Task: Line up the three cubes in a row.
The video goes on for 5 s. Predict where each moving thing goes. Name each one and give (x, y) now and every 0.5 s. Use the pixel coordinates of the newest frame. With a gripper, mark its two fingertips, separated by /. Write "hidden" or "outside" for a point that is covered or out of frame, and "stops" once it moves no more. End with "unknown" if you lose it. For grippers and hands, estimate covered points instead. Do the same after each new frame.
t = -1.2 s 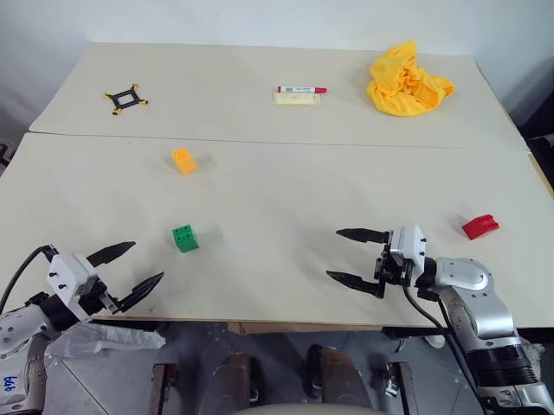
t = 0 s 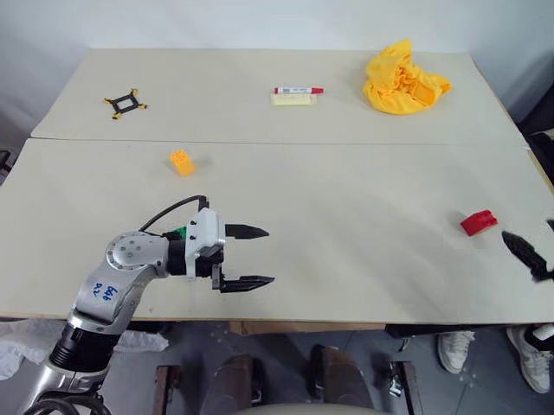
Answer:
red cube: (479, 222) (443, 223) (391, 219) (339, 215) (331, 217) (327, 219) stops
green cube: (184, 239) (190, 238) (191, 237) (192, 237) (188, 237) (184, 238) (188, 237) (195, 233) (202, 229) (237, 216) (259, 215)
left gripper: (269, 233)/(275, 278) (262, 229)/(269, 273) (250, 227)/(258, 271) (238, 225)/(248, 269) (209, 218)/(226, 259) (174, 207)/(199, 245) (161, 224)/(182, 252) (178, 223)/(194, 245) (196, 222)/(207, 238) (229, 200)/(236, 225) (249, 189)/(251, 223)
right gripper: (546, 220)/(502, 231) (483, 203)/(450, 219) (410, 203)/(391, 222) (337, 203)/(332, 225) (334, 197)/(332, 226) (338, 189)/(338, 230) (350, 203)/(347, 246) (349, 216)/(346, 261) (347, 229)/(344, 277) (359, 218)/(350, 264) (363, 211)/(351, 256)

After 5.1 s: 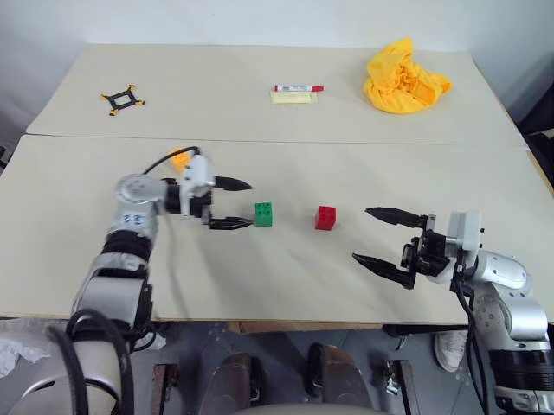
orange cube: (181, 161) (184, 160) (189, 159) (193, 158) (195, 156) (194, 156) (197, 176) (203, 200) (203, 211) stops
left gripper: (253, 187)/(255, 222) (138, 224)/(170, 243) (127, 201)/(168, 202) (169, 163)/(203, 161) (185, 157)/(214, 155) (182, 155)/(204, 157) (189, 171)/(204, 180) (199, 192)/(207, 208) (201, 200)/(206, 226) (195, 202)/(200, 231) (195, 201)/(202, 232)
right gripper: (364, 210)/(351, 254) (346, 191)/(333, 235) (341, 191)/(330, 236) (344, 198)/(332, 240) (343, 198)/(331, 241) (343, 201)/(330, 243) (348, 206)/(335, 248) (356, 211)/(343, 254) (356, 213)/(344, 256) (352, 213)/(341, 257) (347, 214)/(338, 258)

